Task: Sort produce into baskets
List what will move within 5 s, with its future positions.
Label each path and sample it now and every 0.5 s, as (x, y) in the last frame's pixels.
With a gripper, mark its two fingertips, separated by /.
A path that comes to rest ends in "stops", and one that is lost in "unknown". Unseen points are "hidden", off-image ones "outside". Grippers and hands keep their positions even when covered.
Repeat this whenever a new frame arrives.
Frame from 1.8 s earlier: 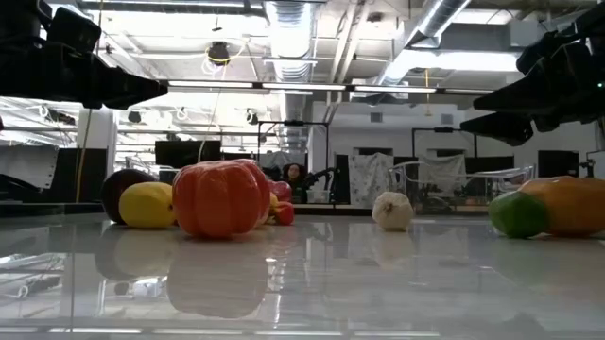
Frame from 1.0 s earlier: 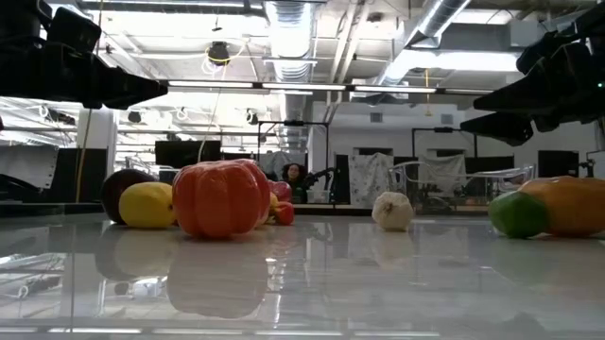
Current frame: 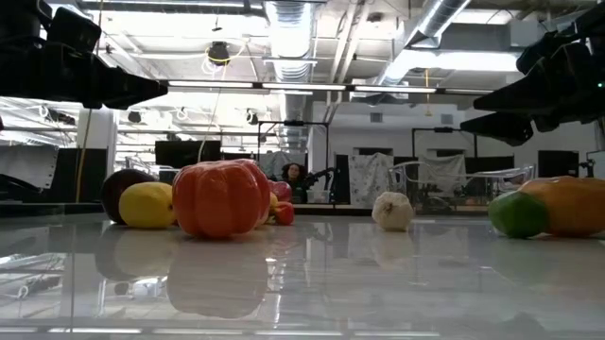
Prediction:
dark purple round fruit: (130, 196) (130, 196) (130, 196) (130, 196) (130, 196) (130, 196) (130, 196) (125, 195) (116, 193) (168, 140) hidden
robot's left gripper: (165, 95)/(158, 93) (165, 94)/(158, 92) (165, 104)/(163, 87) (164, 97)/(156, 79) (165, 63)/(146, 37) (168, 101)/(147, 84) (154, 157)/(110, 158) (155, 183)/(101, 197) (144, 198)/(102, 212) (204, 109)/(189, 122) (197, 118)/(198, 131)
robot's right gripper: (474, 111)/(461, 131) (474, 111)/(461, 131) (473, 111)/(461, 131) (466, 82)/(457, 108) (462, 67)/(458, 95) (457, 63)/(452, 93) (433, 58)/(431, 86) (379, 62)/(384, 87) (349, 85)/(359, 104) (348, 85)/(359, 104) (349, 79)/(357, 100)

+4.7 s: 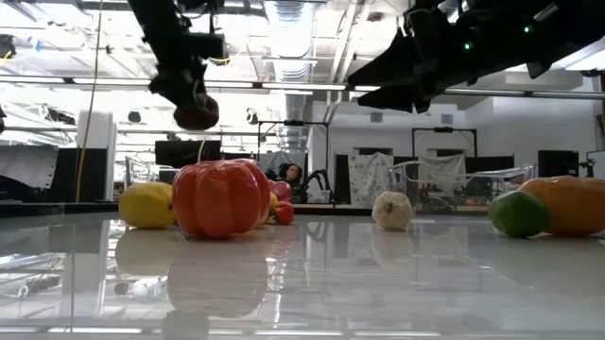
robot's left gripper: (203, 111)/(198, 123) (199, 121)/(196, 133) (207, 145)/(194, 149) (201, 195)/(178, 212) (196, 188)/(178, 200) (209, 114)/(209, 119) (193, 131)/(200, 136) (183, 133)/(189, 140) (171, 154)/(168, 149) (169, 172)/(152, 185) (179, 177)/(171, 194)

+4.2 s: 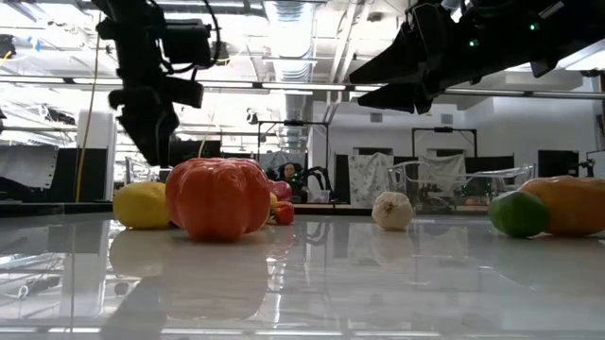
green cucumber: hidden hidden hidden hidden hidden hidden (290, 98) (292, 99) (352, 111) (400, 135) (438, 173)
robot's left gripper: (165, 170)/(154, 171) (177, 180)/(163, 196) (183, 179)/(178, 193) (177, 202)/(171, 218) (204, 171)/(201, 179) (269, 130)/(265, 131) (286, 111)/(279, 112) (290, 107)/(281, 109) (265, 118)/(256, 126) (253, 123)/(248, 129) (243, 131)/(235, 135)
robot's right gripper: (350, 80)/(358, 103) (350, 79)/(358, 102) (349, 80)/(358, 103) (349, 79)/(358, 102) (350, 80)/(359, 104) (329, 84)/(339, 99) (305, 65)/(311, 84) (307, 68)/(309, 79) (349, 91)/(358, 93) (396, 116)/(411, 111) (409, 143)/(429, 136)

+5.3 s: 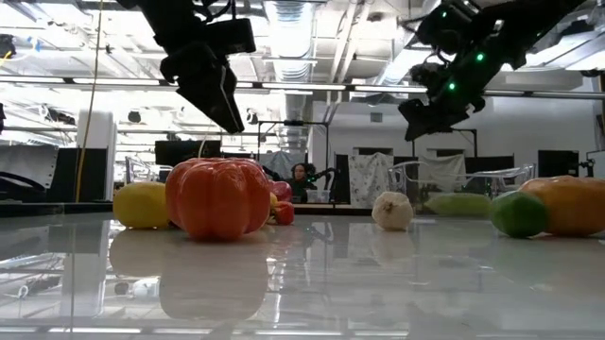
yellow lemon: (144, 205) (144, 205) (144, 205) (144, 205) (147, 205) (192, 133) hidden hidden hidden hidden hidden
robot's left gripper: (241, 133)/(233, 136) (199, 164)/(173, 163) (181, 171)/(135, 190) (171, 194)/(121, 218) (163, 198)/(137, 212) (199, 123)/(188, 134) (198, 126)/(198, 138) (208, 136)/(202, 155) (230, 158)/(229, 164) (221, 201)/(215, 213) (219, 203)/(216, 207)
robot's right gripper: (403, 137)/(424, 131) (347, 102)/(362, 111) (337, 108)/(354, 114) stops

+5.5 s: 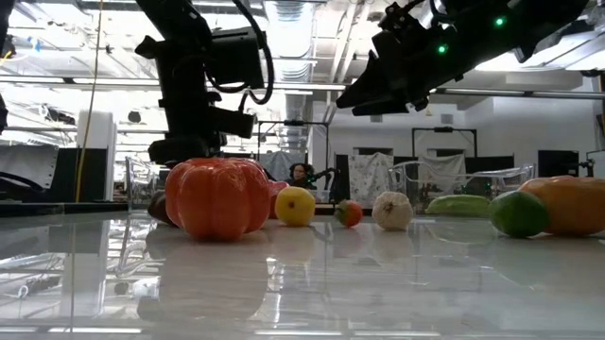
red strawberry: (349, 213) (342, 214) (335, 214) stops
pale green round fruit: hidden hidden hidden hidden hidden hidden (251, 172) (314, 139) (316, 119) (299, 104) (234, 111)
robot's left gripper: (209, 205)/(206, 209) (212, 197)/(199, 210) (257, 180)/(233, 195) (260, 185)/(227, 201) (263, 191)/(225, 206) (256, 215)/(226, 226) (257, 185)/(237, 194) (331, 138)/(328, 149) (355, 110)/(358, 116) (298, 108)/(298, 113) (233, 119)/(238, 123)
robot's right gripper: (337, 105)/(353, 113) (337, 105)/(353, 113) (337, 104)/(353, 113) (337, 104)/(353, 113) (337, 104)/(353, 113) (337, 104)/(353, 113) (339, 110)/(355, 117) (379, 90)/(396, 95) (410, 88)/(428, 91) (408, 89)/(426, 93) (402, 80)/(421, 88)

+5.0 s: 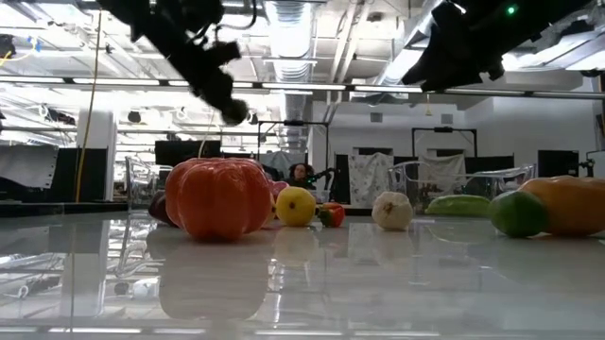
pale green round fruit: (234, 111) (204, 146) (173, 180) (154, 200) (154, 200) hidden (154, 200) stops
yellow-orange pear: (255, 206) (255, 206) (255, 206) (255, 206) (255, 206) (256, 206) (259, 206) (263, 206) (263, 206) (267, 206) (272, 206)
robot's left gripper: (233, 119)/(238, 123) (218, 124)/(228, 132) (221, 136)/(201, 126) (198, 179)/(171, 183) (200, 205)/(178, 213) (208, 216)/(186, 226) (204, 196)/(198, 198) (212, 190)/(200, 195) (211, 206)/(190, 215) (206, 218)/(190, 227) (246, 142)/(240, 150)
robot's right gripper: (402, 80)/(421, 88) (397, 90)/(416, 94) (393, 96)/(412, 100) (389, 92)/(408, 97) (389, 91)/(408, 97) (387, 89)/(406, 96) (384, 86)/(401, 94) (384, 86)/(402, 94) (384, 86)/(401, 94) (384, 86)/(401, 94) (366, 78)/(381, 85)

